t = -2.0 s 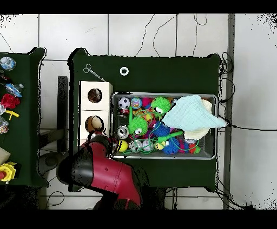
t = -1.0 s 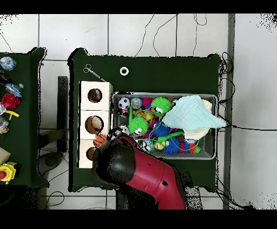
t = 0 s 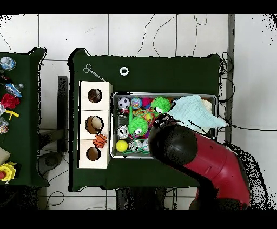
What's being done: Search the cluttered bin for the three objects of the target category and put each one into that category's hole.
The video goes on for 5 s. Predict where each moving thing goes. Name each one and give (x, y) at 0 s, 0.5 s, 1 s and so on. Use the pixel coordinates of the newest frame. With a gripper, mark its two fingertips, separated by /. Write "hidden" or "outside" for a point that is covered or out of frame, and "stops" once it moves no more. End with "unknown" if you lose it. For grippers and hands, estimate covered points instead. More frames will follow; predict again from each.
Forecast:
gripper: (171, 119)/(180, 126) (173, 119)/(182, 125) (157, 115)/(166, 119) (123, 122)/(133, 125) (114, 132)/(123, 135) (120, 133)/(128, 136) (111, 137)/(120, 140) (107, 143)/(116, 146) (109, 142)/(117, 145) (115, 139)/(123, 143) (110, 136)/(119, 140)

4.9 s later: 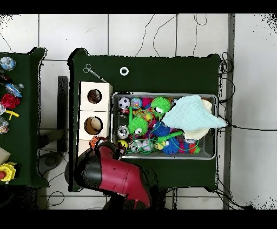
gripper: (114, 138)/(123, 142) (102, 133)/(111, 136) (99, 127)/(108, 131) (101, 128)/(109, 132) (102, 128)/(110, 132) (102, 130)/(111, 134) (102, 134)/(110, 139) (101, 135)/(109, 140) (100, 134)/(107, 139) (96, 138)/(104, 142) (87, 147)/(96, 151)

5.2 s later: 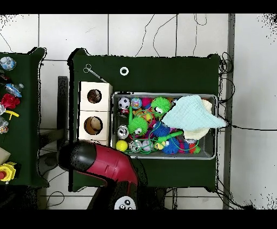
gripper: (88, 147)/(96, 151) (91, 146)/(99, 151) (96, 147)/(97, 148) (104, 141)/(104, 141) (103, 146)/(103, 146) (92, 154)/(92, 154) (96, 151)/(96, 151) (100, 151)/(100, 151) (100, 152)/(100, 152) (106, 156)/(106, 156) (143, 137)/(143, 137)

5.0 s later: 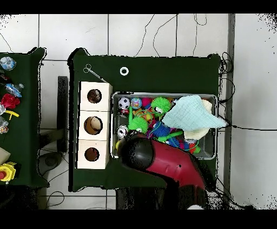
gripper: (144, 137)/(144, 137) (181, 117)/(181, 117) (180, 97)/(180, 97) (162, 88)/(163, 88) (150, 92)/(160, 95) (142, 110)/(152, 112) (143, 119)/(152, 121) (140, 119)/(148, 119) (133, 119)/(141, 120) (133, 122)/(141, 123) (138, 125)/(138, 125)

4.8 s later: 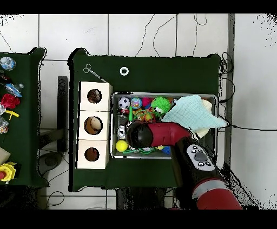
green spiky puffer ball: hidden hidden hidden (168, 150) (179, 156) (175, 151) (178, 140) (178, 140) (178, 140) hidden (178, 140)
gripper: (133, 123)/(141, 124) (139, 126)/(139, 126) (143, 126)/(143, 126) (166, 142)/(166, 142) (188, 154)/(188, 154) (181, 151)/(181, 151) (179, 140)/(179, 140) (181, 131)/(185, 131) (179, 124)/(188, 124) (164, 112)/(173, 111) (137, 93)/(146, 91)

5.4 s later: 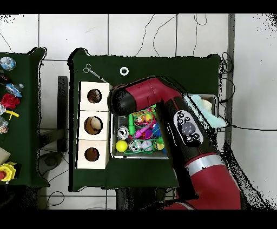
gripper: (122, 89)/(130, 87) (133, 94)/(142, 92) (146, 100)/(154, 98) (142, 106)/(150, 104) (140, 116)/(148, 115) (136, 120)/(144, 119) (133, 123)/(141, 121) (135, 122)/(143, 121) (139, 120)/(146, 119) (139, 118)/(146, 117) (138, 117)/(146, 115)

